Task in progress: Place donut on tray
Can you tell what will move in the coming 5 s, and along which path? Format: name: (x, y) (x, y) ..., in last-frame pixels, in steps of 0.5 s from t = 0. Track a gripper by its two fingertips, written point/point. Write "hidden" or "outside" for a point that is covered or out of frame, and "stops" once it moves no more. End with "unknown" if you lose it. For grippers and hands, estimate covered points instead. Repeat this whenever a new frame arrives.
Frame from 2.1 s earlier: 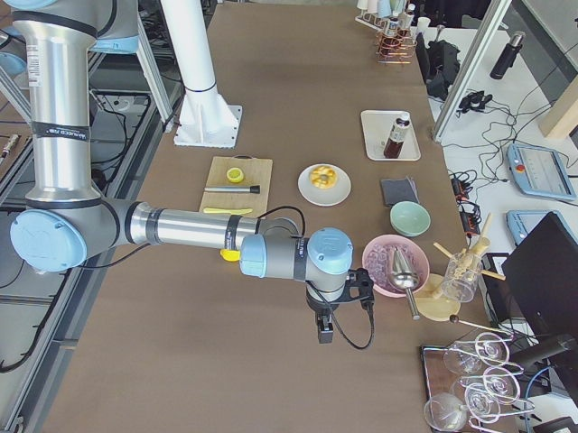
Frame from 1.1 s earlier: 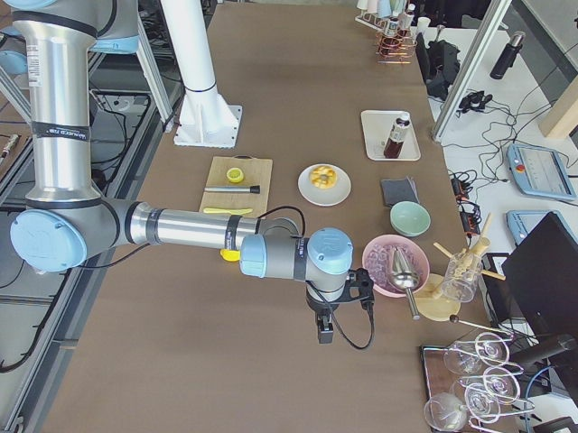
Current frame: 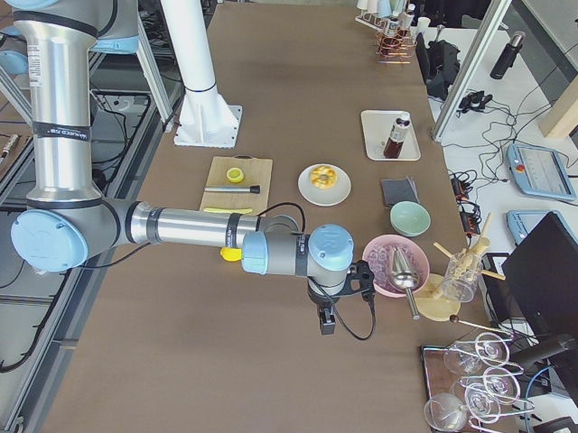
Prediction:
white plate: (324, 184) (324, 184) (324, 184) (324, 184) (324, 184) (324, 184) (324, 178) (324, 172) (327, 133) (329, 91) (326, 70)
yellow glazed donut: (323, 177) hidden hidden hidden hidden (323, 177) (323, 171) (323, 166) (326, 128) (328, 87) (325, 66)
robot's right gripper: (321, 290)/(327, 323) (330, 260)/(339, 290) (329, 214)/(333, 239) (327, 194)/(327, 216) (324, 194)/(322, 214) (319, 198)/(317, 210) (318, 200)/(317, 205) (319, 188)/(319, 189) (326, 150)/(325, 151) (323, 106)/(322, 106) (309, 70)/(309, 71)

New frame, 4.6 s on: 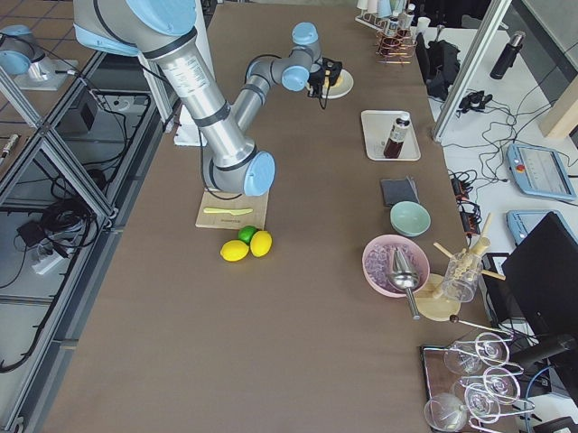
white plate: (330, 83) (325, 67) (320, 50) (321, 48) (323, 47) (323, 46) (323, 46) (330, 49) (345, 59) (360, 70) (373, 87)
yellow glazed donut: (329, 78) (324, 63) (320, 48) (321, 45) (323, 45) (323, 44) (323, 43) (330, 47) (345, 57) (359, 67) (371, 83)
robot's left gripper: outside (338, 0)/(335, 2) (330, 9)/(330, 10) (327, 22)/(330, 24) (323, 32)/(324, 33) (321, 37)/(321, 38) (321, 38)/(321, 38) (321, 38)/(321, 38) (327, 44)/(327, 44) (347, 60)/(347, 60) (363, 79)/(364, 79)
robot's right gripper: (320, 97)/(319, 98) (308, 67)/(308, 67) (305, 60)/(305, 61) (306, 59)/(306, 60) (308, 59)/(307, 60) (309, 58)/(308, 59) (309, 58)/(309, 58) (311, 57)/(309, 60) (317, 49)/(309, 65) (332, 77)/(327, 94) (346, 113)/(345, 131)

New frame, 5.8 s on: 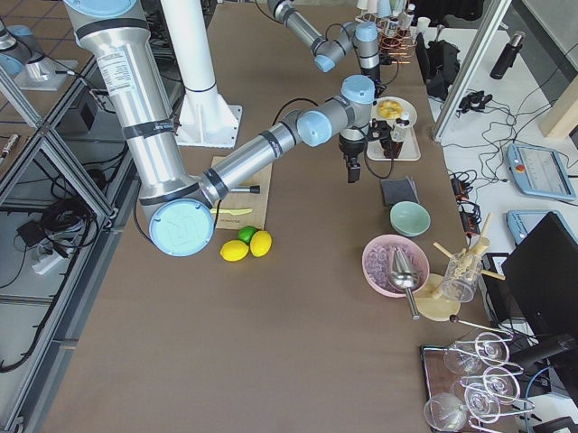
white plate: (392, 114) (391, 120) (390, 126) stops
yellow glazed donut: (389, 109) (388, 116) (388, 122) stops
robot's left gripper: (374, 108)/(375, 108) (373, 111)/(377, 113) (355, 86)/(365, 91) (339, 35)/(342, 43) outside/(334, 9) outside outside outside stops
robot's right gripper: (346, 166)/(351, 187) (345, 188)/(352, 211) (348, 213)/(356, 238) (347, 253)/(355, 282) (337, 287)/(342, 319) (335, 297)/(338, 331) stops

